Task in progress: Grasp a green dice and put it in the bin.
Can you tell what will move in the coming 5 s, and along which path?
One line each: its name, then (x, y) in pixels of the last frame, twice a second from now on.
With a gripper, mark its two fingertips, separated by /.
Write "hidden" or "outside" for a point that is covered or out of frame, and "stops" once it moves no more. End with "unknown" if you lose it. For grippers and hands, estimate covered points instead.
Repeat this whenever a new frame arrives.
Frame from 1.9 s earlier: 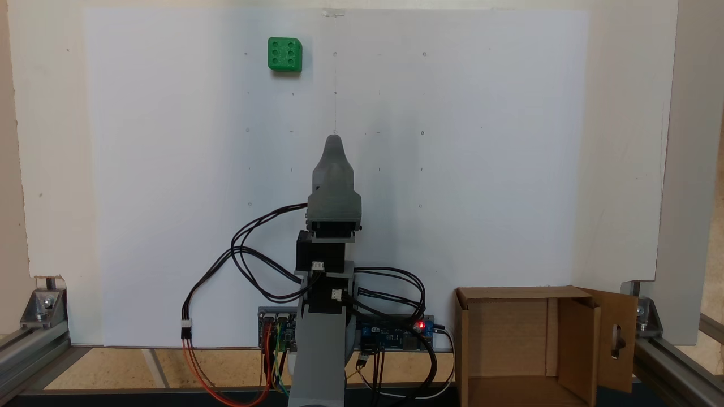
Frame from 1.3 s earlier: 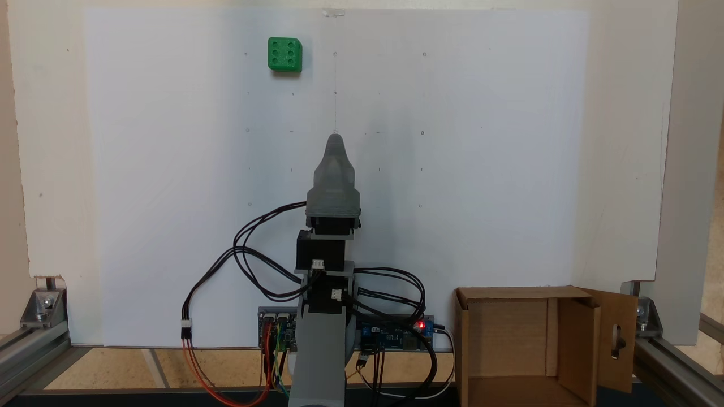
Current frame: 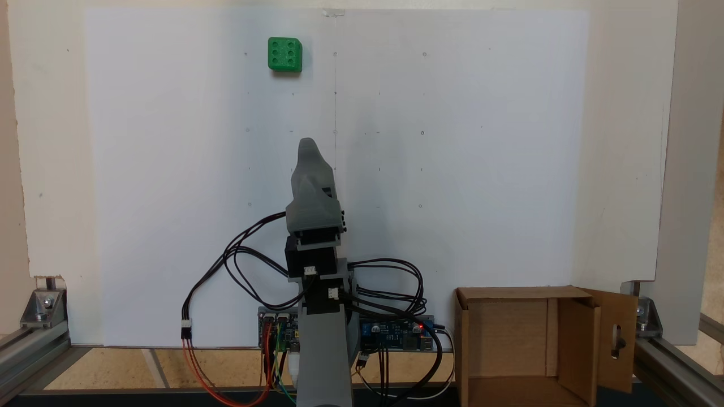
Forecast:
gripper: (306, 187)/(307, 162) (298, 137)/(302, 125) (294, 92)/(301, 113) (292, 47)/(293, 101) (285, 50)/(281, 108) (267, 47)/(265, 104) (283, 39)/(276, 94) (279, 28)/(273, 84) (280, 20)/(274, 74) (280, 14)/(274, 67) (282, 16)/(276, 67)

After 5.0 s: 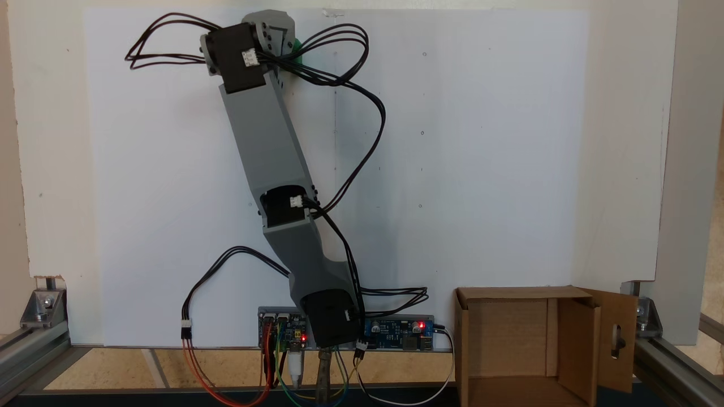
green dice: (285, 55) (286, 57) (287, 58) (287, 59) (287, 59) (287, 58) (287, 58) (287, 58) hidden hidden (511, 297)
gripper: (282, 16)/(276, 67) (292, 17)/(284, 67) (293, 17)/(285, 66) (294, 18)/(287, 66) (294, 18)/(287, 64) (293, 25)/(287, 63) (292, 26)/(287, 59) (291, 35)/(287, 58) (280, 70)/(276, 97) (449, 121)/(429, 140) (556, 323)/(527, 323)

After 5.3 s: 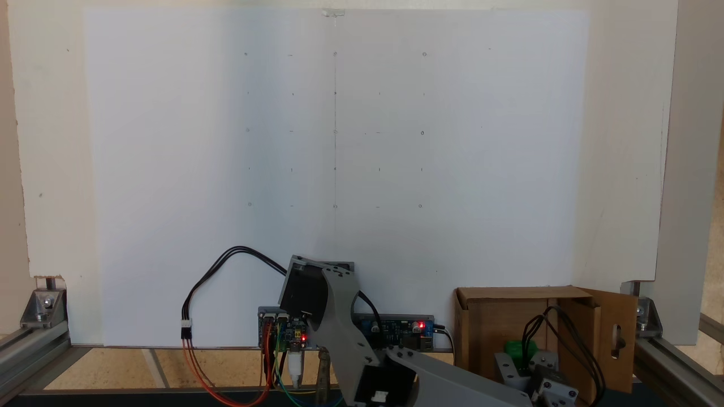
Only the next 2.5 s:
gripper: (550, 362)/(524, 361) (611, 384)/(564, 375) (602, 223)/(538, 225) (329, 109)/(326, 145) (343, 123)/(338, 149) (352, 141)/(347, 151)

